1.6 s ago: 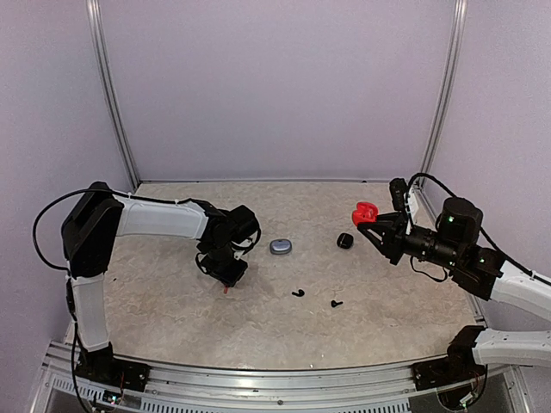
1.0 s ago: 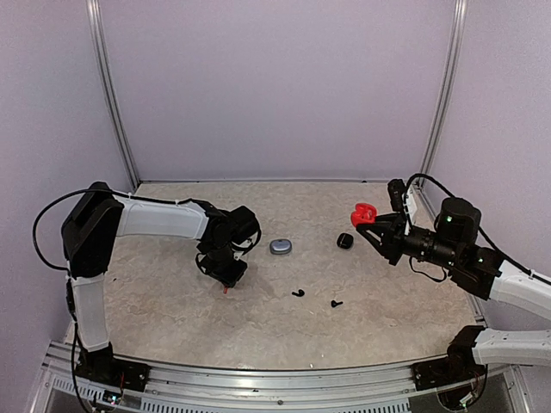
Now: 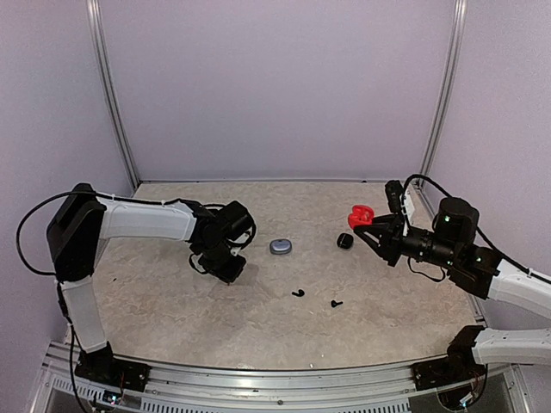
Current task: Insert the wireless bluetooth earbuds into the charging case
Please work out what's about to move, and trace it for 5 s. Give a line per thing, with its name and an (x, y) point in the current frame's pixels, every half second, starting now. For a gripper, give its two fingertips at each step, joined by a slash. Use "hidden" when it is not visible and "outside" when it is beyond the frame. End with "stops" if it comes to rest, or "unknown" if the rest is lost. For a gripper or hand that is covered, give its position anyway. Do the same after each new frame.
red charging case: (361, 217) (343, 222) (326, 227) (319, 225) (320, 224) stops
red earbud: (228, 283) (260, 252) (291, 220) (311, 212) (315, 216) (315, 216) (315, 216) (314, 215) (317, 216) stops
robot's left gripper: (229, 277)/(234, 279) (266, 200)/(271, 203) (294, 196)/(299, 201) (310, 210)/(315, 215) (313, 216)/(318, 221) (317, 220)/(322, 224) (312, 216)/(317, 221) (308, 208)/(314, 213) (313, 214)/(318, 219) (313, 214)/(320, 221) (308, 209)/(320, 220)
robot's right gripper: (356, 228)/(360, 224) (344, 229)/(346, 223) (317, 249)/(320, 240) (314, 239)/(317, 230) (313, 239)/(317, 230) (314, 235)/(318, 226) stops

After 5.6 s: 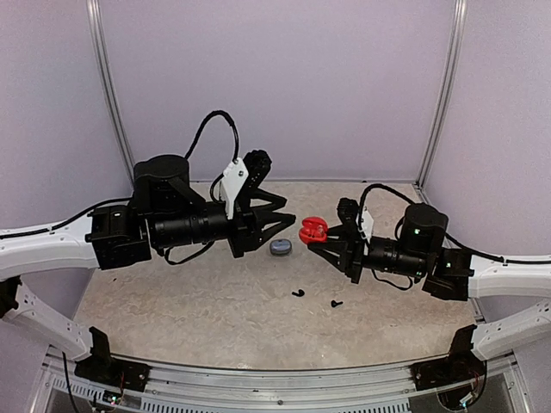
red charging case: (313, 231) (303, 252) (295, 268) (291, 278) (292, 284) (290, 289) (289, 293) (288, 294) (287, 296) stops
red earbud: (314, 231) (307, 244) hidden hidden hidden hidden hidden hidden hidden hidden hidden
robot's left gripper: (285, 203)/(294, 220) (297, 249)/(298, 272) (297, 261)/(296, 283) (296, 270)/(293, 289) (294, 274)/(292, 288) (294, 282)/(291, 296) (293, 285)/(289, 299) (292, 288)/(288, 302) (288, 292)/(286, 301) (287, 289)/(283, 302) (287, 295)/(285, 304)
robot's right gripper: (309, 246)/(312, 237) (300, 268)/(302, 259) (293, 286)/(293, 277) (290, 297)/(289, 289) (289, 300)/(289, 291) (289, 305)/(288, 297) (285, 306)/(284, 298) (285, 310)/(284, 301) (286, 311)/(285, 303) (286, 313)/(285, 305) (288, 316)/(287, 307)

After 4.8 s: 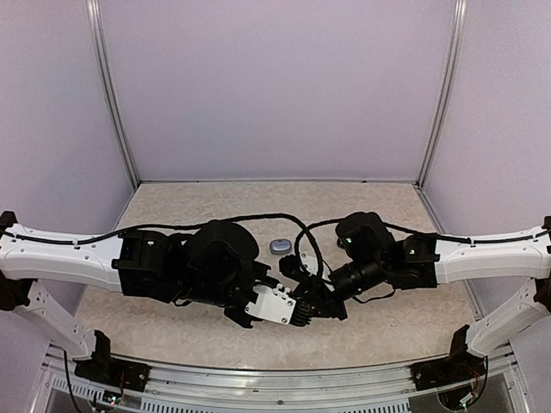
red charging case: (287, 299) (288, 300) (293, 286) (294, 282) (294, 280) (296, 273) (306, 241) (308, 242) (294, 260) (286, 270) (286, 277)
red earbud: hidden hidden hidden hidden (295, 278) (297, 272) (306, 240) (309, 241) (296, 257) hidden hidden
robot's left gripper: (288, 294)/(284, 305) (287, 297)/(286, 300) (292, 286)/(292, 287) (294, 282)/(294, 283) (295, 281)/(295, 281) (295, 284)/(295, 284) (288, 321)/(288, 321) (269, 255)/(270, 262) (284, 259)/(285, 272) (288, 264)/(288, 280) (290, 274)/(290, 279)
robot's right gripper: (287, 315)/(286, 306) (289, 317)/(288, 308) (293, 303)/(293, 295) (294, 296)/(295, 289) (296, 292)/(297, 285) (296, 291)/(298, 285) (303, 253)/(306, 248) (307, 255)/(310, 248) (293, 275)/(295, 268) (286, 285)/(287, 277) (286, 293)/(287, 284)

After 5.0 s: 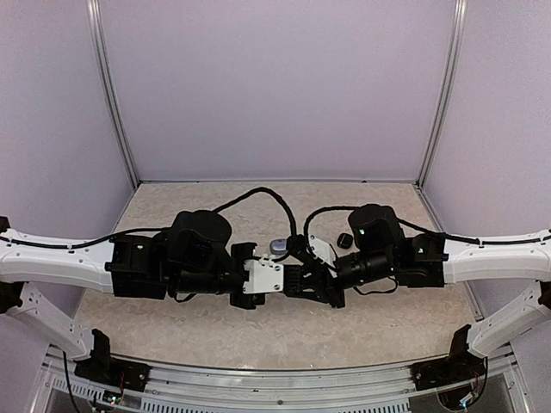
red charging case: (286, 277) (288, 279) (295, 254) (302, 251) (306, 252) (308, 251) (307, 256) (300, 272) (294, 282) (295, 295) (299, 277)
red earbud: hidden hidden (297, 246) (303, 250) (307, 251) (309, 250) (308, 255) (301, 271) (295, 281) hidden hidden
robot's left gripper: (290, 275)/(290, 278) (292, 283)/(292, 285) (288, 304)/(288, 305) (276, 305)/(275, 306) (273, 329)/(273, 330) (280, 362)/(274, 380) (248, 242)/(262, 282) (265, 242)/(272, 287) (289, 267)/(292, 310) (294, 285)/(295, 319) (289, 272)/(293, 312)
robot's right gripper: (286, 293)/(287, 285) (287, 295)/(288, 286) (295, 268)/(296, 261) (301, 267)/(303, 259) (306, 265)/(308, 256) (308, 263)/(310, 255) (309, 269)/(311, 260) (301, 290)/(301, 281) (295, 296)/(294, 287) (296, 303)/(294, 295) (299, 289)/(298, 281)

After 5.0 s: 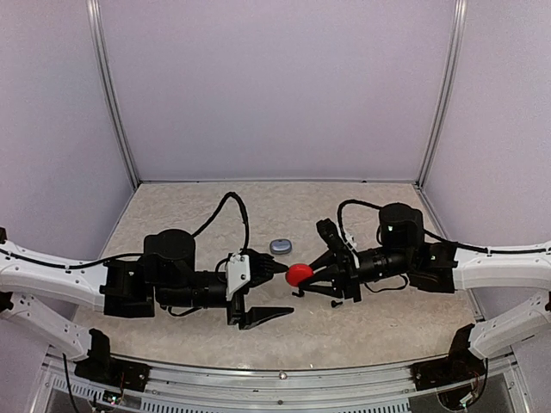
red charging case: (300, 275) (302, 232) (300, 227) (302, 238) stops
black charging case: (345, 241) (345, 241) (345, 241) (345, 241) (345, 241) (345, 241) (345, 241) (343, 242) (327, 240) (298, 233) (288, 236)
robot's left gripper: (286, 269)/(292, 309) (248, 223)/(272, 255) (231, 221)/(260, 247) (229, 221)/(258, 246) (229, 222)/(258, 247) (231, 224)/(260, 250) (231, 224)/(260, 250) (229, 222)/(257, 246) (232, 217)/(258, 229) (263, 223)/(281, 230) (278, 232)/(290, 235)
robot's right gripper: (300, 284)/(299, 276) (307, 232)/(311, 229) (300, 237)/(304, 235) (300, 243)/(305, 241) (314, 227)/(328, 219) (331, 242)/(348, 226) (337, 248)/(350, 235) (341, 250)/(351, 239) (320, 248)/(329, 233) (290, 249)/(301, 228) (285, 245)/(297, 224)

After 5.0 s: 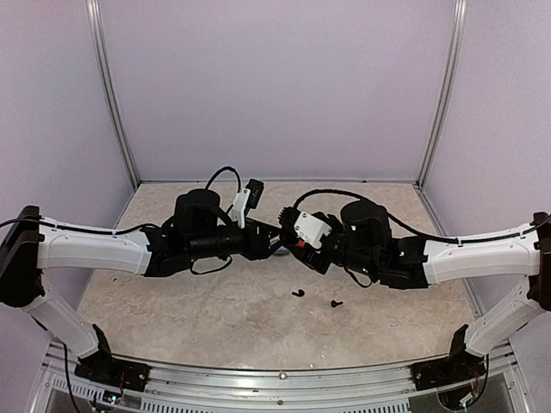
black charging case: (288, 236) (292, 238) (291, 261) (293, 266) (291, 270) (291, 269) (291, 263) (291, 268) (316, 245) (347, 218) (360, 213)
robot's left gripper: (278, 231)/(290, 235) (282, 235)/(287, 238) (281, 258)/(284, 266) (283, 264)/(284, 272) (284, 263)/(286, 277) (285, 251)/(290, 275) (282, 249)/(286, 268) (277, 236)/(282, 253) (259, 223)/(271, 241) (292, 259)/(297, 275) (303, 281)/(304, 295)
robot's right gripper: (285, 245)/(297, 223) (291, 252)/(306, 223) (299, 272)/(306, 241) (298, 286)/(297, 262) (298, 280)/(297, 270) (298, 279)/(297, 269) (299, 273)/(299, 264) (301, 283)/(300, 273) (324, 257)/(325, 248) (351, 228)/(354, 224) (361, 225)/(364, 220)

